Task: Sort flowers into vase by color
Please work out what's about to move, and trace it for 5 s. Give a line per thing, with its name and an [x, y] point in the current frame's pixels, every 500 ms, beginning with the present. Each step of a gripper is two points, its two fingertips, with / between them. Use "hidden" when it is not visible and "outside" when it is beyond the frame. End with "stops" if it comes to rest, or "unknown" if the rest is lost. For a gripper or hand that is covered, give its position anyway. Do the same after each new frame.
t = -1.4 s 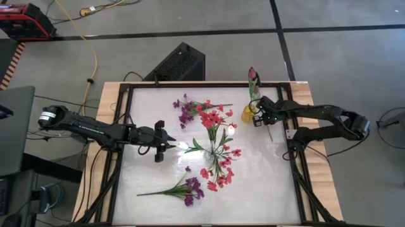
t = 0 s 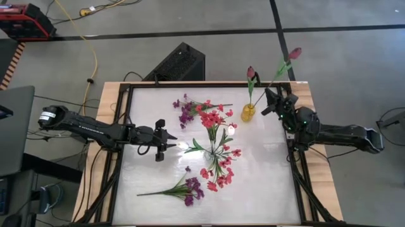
dark purple tulip: [279, 74] [274, 75] [269, 77] [266, 83] [265, 92] [265, 100] stops
purple flower bunch: [197, 110] [197, 110] [197, 110] [197, 110] [197, 110] [197, 110] [197, 110] [197, 110] [197, 110] [191, 108] [176, 95]
robot's left gripper: [177, 139]/[177, 144] [177, 139]/[177, 144] [177, 139]/[177, 144] [176, 140]/[176, 145] [176, 141]/[176, 146] [177, 139]/[177, 144] [183, 127]/[183, 132] [199, 103]/[200, 108] [204, 102]/[204, 108] [192, 108]/[192, 113] [178, 101]/[178, 101]
robot's right gripper: [266, 89]/[266, 89] [262, 88]/[262, 88] [259, 89]/[259, 89] [255, 93]/[256, 93] [251, 99]/[254, 97] [251, 113]/[257, 108] [246, 131]/[250, 125] [242, 138]/[245, 132] [235, 148]/[238, 142] [235, 149]/[238, 143] [236, 152]/[239, 146]

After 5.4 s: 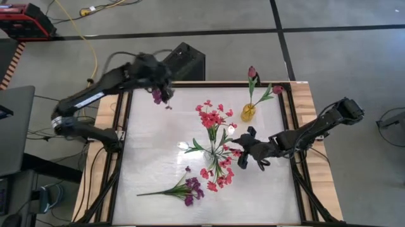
purple flower bunch: [165, 85] [177, 87] [188, 89] [198, 90] [197, 91] [196, 93] [194, 94] [216, 80] [249, 93] [256, 101] [258, 98]
robot's left gripper: [173, 80]/[173, 80] [172, 78]/[172, 78] [193, 86]/[193, 86] [200, 85]/[200, 85] [198, 87]/[198, 87] [197, 87]/[197, 87] [192, 78]/[194, 82] [179, 72]/[181, 78] [171, 88]/[173, 95] [168, 93]/[170, 99] [174, 98]/[176, 104]
robot's right gripper: [229, 149]/[231, 141] [237, 114]/[239, 107] [228, 84]/[228, 80] [222, 74]/[221, 70] [210, 73]/[207, 71] [210, 70]/[208, 69] [209, 73]/[209, 73] [226, 61]/[226, 59] [246, 99]/[246, 97] [246, 112]/[246, 111] [254, 105]/[254, 104]

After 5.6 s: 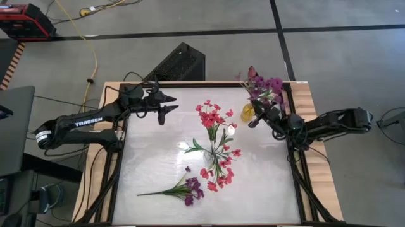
dark purple tulip: [265, 100] [263, 101] [262, 101] [262, 101] [261, 99] [258, 100] [255, 101] [253, 102] [251, 106] stops
dark purple tulip: [251, 91] [249, 91] [250, 91] [250, 91] [249, 92] [249, 94] [249, 97] [245, 100] [242, 104] stops
yellow glass vase: [248, 113] [246, 113] [246, 114] [245, 115] [245, 116] [243, 117] [242, 120] [240, 123] stops
purple flower bunch: [261, 93] [252, 90] [252, 92] [246, 100] [247, 108] [244, 107] [242, 108] [242, 111] [242, 114] stops
robot's left gripper: [176, 99]/[178, 105] [176, 100]/[178, 106] [176, 99]/[178, 105] [176, 99]/[178, 105] [176, 99]/[178, 105] [176, 100]/[178, 105] [176, 101]/[178, 107] [176, 103]/[177, 109] [174, 107]/[175, 113] [170, 116]/[171, 121] [170, 144]/[169, 149]
robot's right gripper: [250, 99]/[251, 98] [244, 98]/[245, 97] [244, 99]/[245, 98] [241, 102]/[244, 100] [239, 105]/[246, 98] [232, 104]/[239, 98] [235, 111]/[241, 104] [240, 117]/[245, 108] [242, 125]/[245, 117] [246, 131]/[249, 123] [250, 150]/[251, 141]

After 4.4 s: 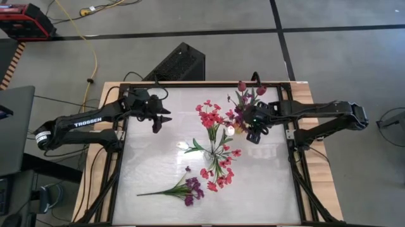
purple flower bunch: [178, 190] [178, 190] [178, 190] [178, 190] [178, 190] [178, 190] [178, 191] [181, 200] [188, 216] [224, 218] [239, 213]
robot's left gripper: [171, 113]/[172, 118] [172, 137]/[171, 142] [164, 170]/[162, 176] [167, 189]/[165, 196] [168, 190]/[167, 197] [163, 188]/[163, 195] [165, 189]/[164, 195] [169, 190]/[169, 190] [182, 206]/[182, 206] [218, 212]/[218, 212] [226, 204]/[226, 204]
robot's right gripper: [246, 129]/[249, 121] [249, 146]/[251, 137] [253, 161]/[255, 152] [256, 168]/[257, 158] [259, 175]/[258, 164] [259, 177]/[258, 166] [259, 177]/[259, 166] [259, 178]/[259, 167] [251, 193]/[248, 182] [244, 202]/[240, 190] [229, 203]/[226, 191]

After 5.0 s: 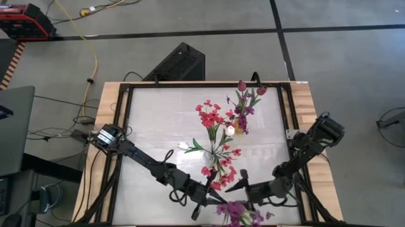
purple flower bunch: [239, 213] [240, 210] [241, 202] [246, 169] [248, 132] [248, 117] [253, 111] [255, 111] [255, 113] stops
robot's left gripper: [226, 204]/[226, 204] [228, 200]/[228, 200] [228, 195]/[228, 197] [213, 190]/[211, 198] [194, 181]/[192, 188] [193, 170]/[192, 177] stops
robot's right gripper: [229, 203]/[226, 191] [222, 202]/[220, 192] [223, 197]/[223, 196] [240, 165]/[240, 164] [250, 129]/[250, 128] [245, 121]/[245, 120] [247, 113]/[248, 112] [247, 114]/[247, 113] [247, 116]/[248, 115] [246, 119]/[247, 117] [244, 126]/[248, 119]

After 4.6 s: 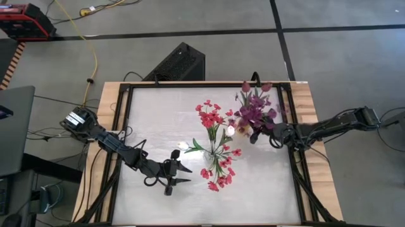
dark purple tulip: [256, 105] [259, 106] [262, 108] stops
dark purple tulip: [245, 105] [249, 106] [253, 107] stops
robot's left gripper: [192, 172]/[191, 180] [192, 172]/[191, 179] [194, 166]/[194, 173] [195, 162]/[194, 168] [188, 150]/[187, 157] [177, 138]/[178, 145] [169, 127]/[170, 134] [160, 122]/[161, 127] stops
robot's right gripper: [245, 119]/[247, 116] [246, 127]/[250, 120] [251, 127]/[255, 118] [258, 143]/[259, 134] [258, 163]/[257, 154] [242, 162]/[243, 153] [242, 143]/[244, 138] [244, 130]/[245, 128] [245, 129]/[245, 128] [245, 134]/[245, 133] [249, 129]/[250, 128]

